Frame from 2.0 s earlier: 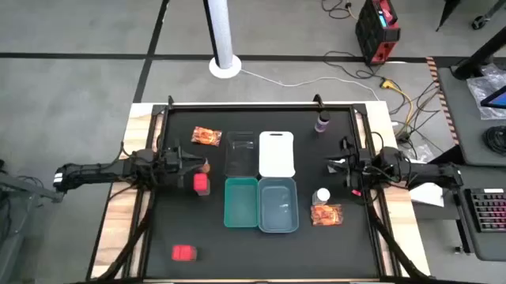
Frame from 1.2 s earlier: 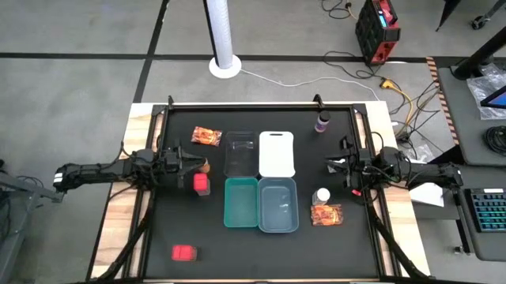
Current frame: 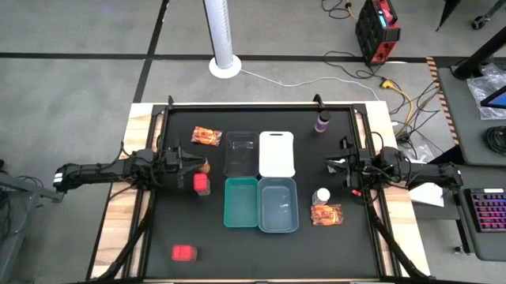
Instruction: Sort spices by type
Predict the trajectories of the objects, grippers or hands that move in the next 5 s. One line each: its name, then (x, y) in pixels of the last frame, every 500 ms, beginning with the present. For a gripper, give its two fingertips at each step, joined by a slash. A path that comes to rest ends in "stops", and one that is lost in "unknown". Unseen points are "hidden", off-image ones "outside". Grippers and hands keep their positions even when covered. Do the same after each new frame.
left gripper: (206, 159)/(206, 163) (198, 150)/(198, 154) (193, 144)/(193, 148) (200, 149)/(200, 155) (212, 149)/(211, 157) (219, 150)/(217, 159) (222, 149)/(220, 157) (224, 147)/(223, 153) (226, 145)/(226, 150) (229, 147)/(228, 151) (233, 147)/(232, 151)
right gripper: (325, 162)/(325, 159) (324, 160)/(324, 156) (321, 158)/(321, 154) (313, 159)/(314, 154) (322, 164)/(322, 154) (324, 166)/(321, 155) (321, 177)/(318, 164) (318, 189)/(315, 174) (315, 202)/(313, 185) (315, 203)/(314, 189) (311, 197)/(310, 186)

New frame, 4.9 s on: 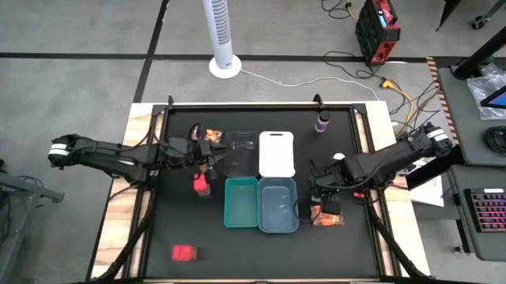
white-capped spice jar: (318, 195) (296, 181) (267, 178) (248, 190) (246, 194) stops
left gripper: (232, 147)/(232, 151) (236, 146)/(236, 152) (221, 135)/(218, 145) (213, 132)/(211, 140) (208, 131)/(207, 138) (205, 130)/(205, 137) (205, 130)/(205, 137) (205, 130)/(205, 137) (206, 131)/(205, 138) (206, 132)/(205, 139) (204, 145)/(205, 153)
right gripper: (315, 200)/(314, 189) (296, 188)/(294, 176) (267, 185)/(265, 173) (248, 196)/(247, 184) (246, 200)/(245, 189) (247, 201)/(246, 189) (247, 203)/(246, 188) (247, 203)/(246, 187) (246, 203)/(245, 186) (246, 203)/(245, 186) (250, 202)/(249, 183)

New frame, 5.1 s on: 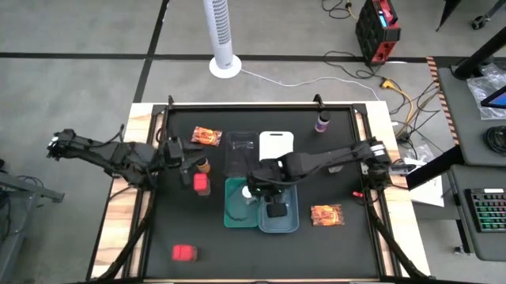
left gripper: (204, 148)/(205, 156) (206, 158)/(206, 162) (206, 156)/(206, 161) (206, 156)/(206, 161) (206, 156)/(206, 161) (206, 156)/(206, 161) (206, 156)/(206, 161) (206, 156)/(207, 161) (208, 158)/(209, 163) (216, 164)/(215, 173) (211, 164)/(209, 182)
right gripper: (251, 202)/(250, 183) (250, 205)/(254, 185) (246, 203)/(251, 186) (246, 200)/(251, 188) (245, 198)/(250, 186) (244, 193)/(250, 181) (245, 194)/(252, 180) (248, 197)/(256, 177) (270, 195)/(273, 174) (304, 185)/(303, 170) (306, 177)/(303, 170)

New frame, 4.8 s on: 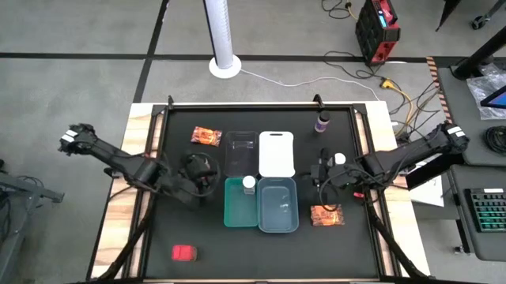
orange spice bottle with black cap: hidden hidden hidden hidden hidden hidden (202, 158) (205, 150) (207, 146) stops
left gripper: (213, 166)/(211, 182) (208, 161)/(206, 181) (207, 159)/(201, 173) (210, 160)/(198, 169) (211, 163)/(198, 168) (210, 163)/(198, 167) (209, 158)/(197, 162) (211, 151)/(199, 156) (213, 147)/(201, 153) stops
right gripper: (306, 181)/(303, 173) (306, 170)/(304, 166) stops

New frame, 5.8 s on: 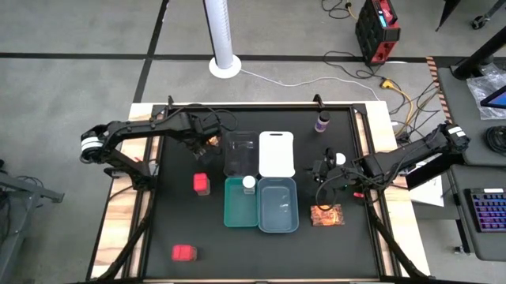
orange spice bottle with black cap: (210, 143) (222, 135) (233, 127) hidden hidden hidden hidden hidden hidden hidden hidden
left gripper: (217, 142)/(205, 149) (227, 133)/(215, 141) (237, 123)/(226, 133) (240, 131)/(229, 138) (242, 138)/(231, 144) (245, 146)/(234, 149) (243, 148)/(232, 152) stops

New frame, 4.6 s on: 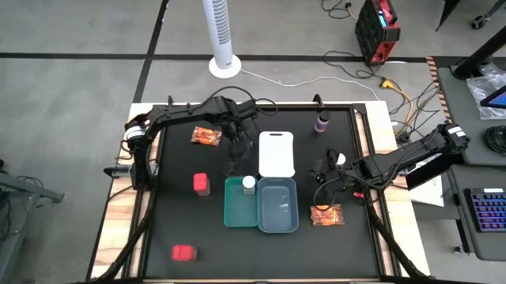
left gripper: (240, 148)/(229, 151) (240, 148)/(229, 151) (240, 148)/(229, 151) (241, 148)/(229, 151) (243, 148)/(227, 151) (246, 145)/(225, 151) (247, 142)/(225, 148) (231, 148)/(220, 159) (215, 153)/(215, 170) (208, 154)/(215, 173) (208, 152)/(217, 169)
right gripper: (308, 172)/(308, 170) (308, 172)/(308, 170) (308, 172)/(308, 170) (308, 172)/(308, 170) (308, 172)/(308, 170) (308, 171)/(308, 169) (308, 171)/(308, 169) (308, 161)/(309, 155) (309, 151)/(311, 141) (311, 142)/(315, 131) (314, 135)/(321, 124)

